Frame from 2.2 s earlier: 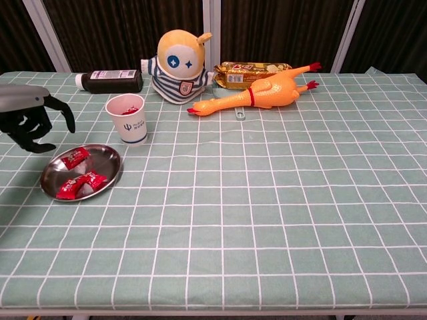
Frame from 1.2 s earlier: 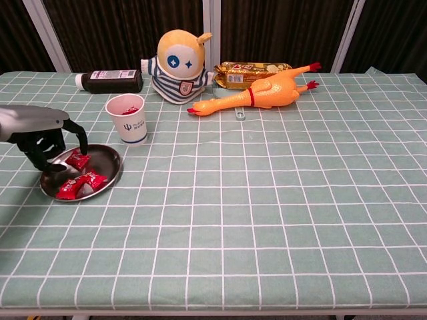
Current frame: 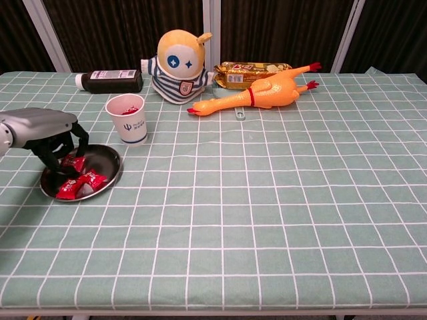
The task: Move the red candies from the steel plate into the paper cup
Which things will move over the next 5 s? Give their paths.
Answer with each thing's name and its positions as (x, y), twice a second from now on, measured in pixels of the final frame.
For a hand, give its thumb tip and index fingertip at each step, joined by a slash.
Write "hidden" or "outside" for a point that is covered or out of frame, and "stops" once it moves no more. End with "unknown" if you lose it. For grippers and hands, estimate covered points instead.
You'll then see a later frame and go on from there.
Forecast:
red wrapped candy: (73, 163) (87, 115) (111, 94) (135, 105) stops
red wrapped candy: (94, 179) (94, 179) (94, 179) (94, 179) (94, 179) (94, 179) (94, 180) (96, 178) (96, 176) (97, 176) (88, 152)
left robot hand: (77, 174)/(79, 157) (91, 125)/(93, 108) (111, 99)/(115, 85) (116, 101)/(129, 84) (71, 128)/(88, 108) (62, 171)/(80, 149) (82, 187)/(99, 165) (89, 182)/(103, 163) (89, 181)/(103, 162) (92, 182)/(102, 166) (85, 158)/(91, 145)

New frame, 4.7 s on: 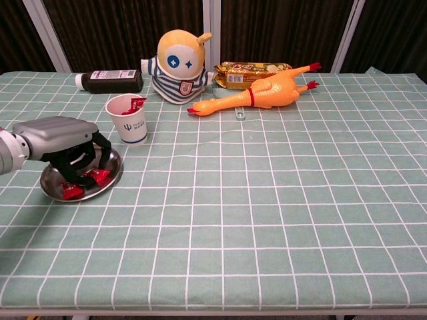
red wrapped candy: (98, 175) (82, 136) (100, 96) (120, 101) (123, 105) stops
left robot hand: (93, 181)/(101, 168) (79, 142)/(85, 130) (99, 102)/(103, 89) (110, 101)/(120, 85) (92, 115)/(108, 94) (65, 159)/(81, 138) (55, 186)/(72, 163) (67, 192)/(84, 167) (75, 192)/(90, 167) (70, 193)/(80, 172) (72, 191)/(79, 177)

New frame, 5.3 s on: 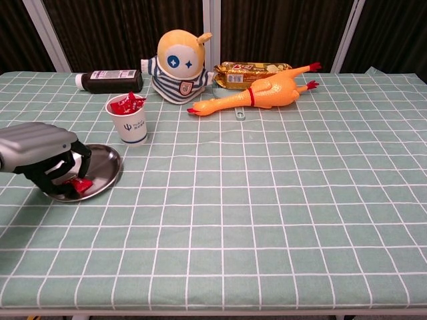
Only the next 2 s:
red wrapped candy: (79, 185) (81, 180) (100, 131) (116, 94) (121, 103)
left robot hand: (73, 189)/(81, 177) (75, 183)/(83, 173) (94, 135)/(100, 124) (110, 97)/(116, 87) (113, 101)/(124, 93)

